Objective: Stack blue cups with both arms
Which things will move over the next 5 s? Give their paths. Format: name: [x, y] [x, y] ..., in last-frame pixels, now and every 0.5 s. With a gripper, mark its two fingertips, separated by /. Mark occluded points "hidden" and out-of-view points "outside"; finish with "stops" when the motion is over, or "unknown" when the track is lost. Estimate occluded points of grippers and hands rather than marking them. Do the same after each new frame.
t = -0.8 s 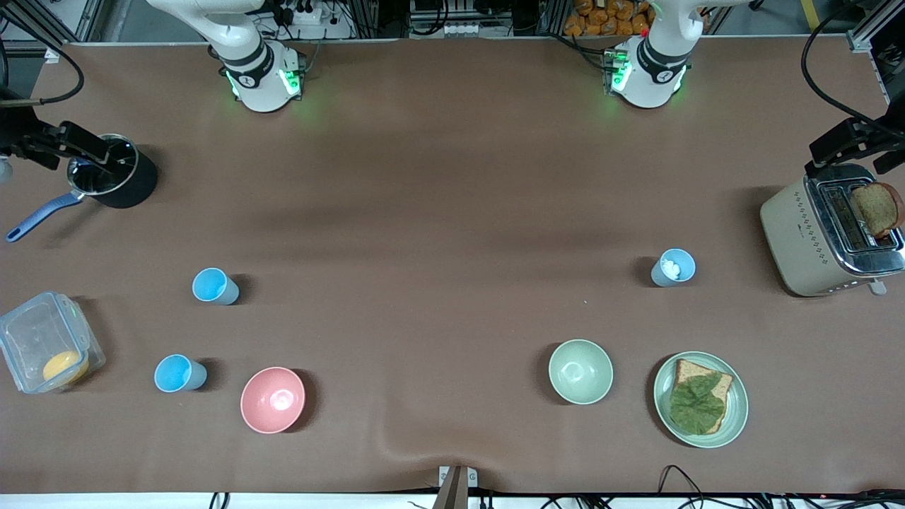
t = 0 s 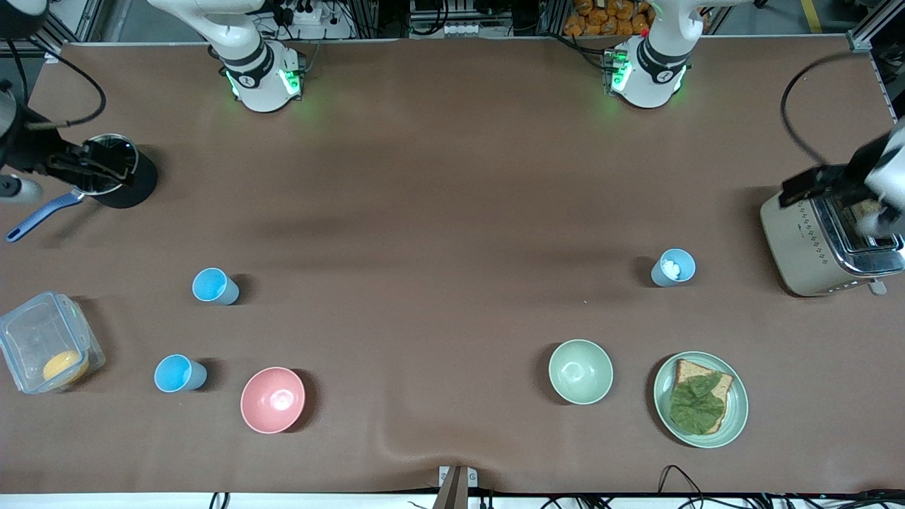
blue cup: [215, 287] [215, 287] [215, 287] [215, 287] [215, 287] [219, 279] [209, 280] [206, 279] [217, 273] [231, 266] [241, 261]
blue cup with white contents: [673, 267] [673, 267] [673, 267] [673, 267] [673, 265] [665, 258] [586, 242] [509, 235] [458, 238] [445, 241] [443, 242]
robot's left gripper: [783, 204]/[840, 203] [720, 257]/[766, 257] [692, 257]/[731, 257] [680, 265]/[711, 265] [687, 266]/[689, 266] [682, 258]/[683, 258] [598, 237]/[599, 236] [514, 223]/[516, 222] [468, 231]/[469, 230] [448, 241]/[457, 235] [449, 257]/[481, 236]
robot's right gripper: [79, 180]/[131, 182] [115, 230]/[163, 231] [154, 290]/[195, 285] [171, 291]/[208, 284] [189, 285]/[218, 280] [207, 283]/[209, 283] [199, 285]/[200, 285] [181, 286]/[183, 285] [206, 282]/[207, 281] [218, 270]/[219, 269] [225, 267]/[226, 267]

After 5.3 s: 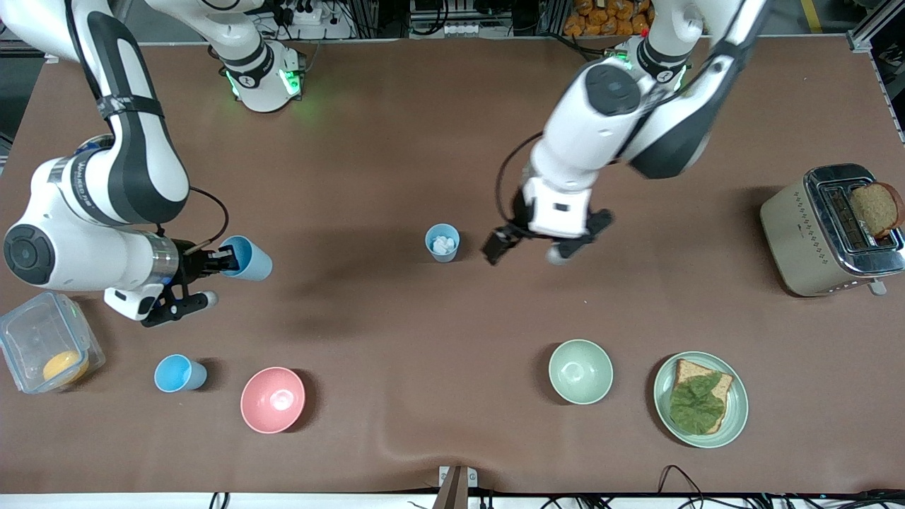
blue cup: [247, 259] [277, 254] [327, 238] [397, 221] [431, 216] [443, 218] [442, 227] stops
robot's left gripper: [493, 261]/[526, 237] [579, 268]/[615, 242] [637, 267]/[681, 248] [720, 239]/[772, 222] [765, 214]/[822, 201] [774, 207]/[832, 195] [767, 211]/[824, 200] stops
robot's right gripper: [235, 266]/[236, 265] [261, 260]/[263, 259] [311, 243]/[313, 243] [395, 213]/[397, 213] [421, 216]/[423, 216] [428, 216]/[429, 216] [427, 223]/[428, 224] [429, 229]/[430, 229] [423, 229]/[437, 233] [371, 239]/[411, 249] [253, 281]/[295, 281]

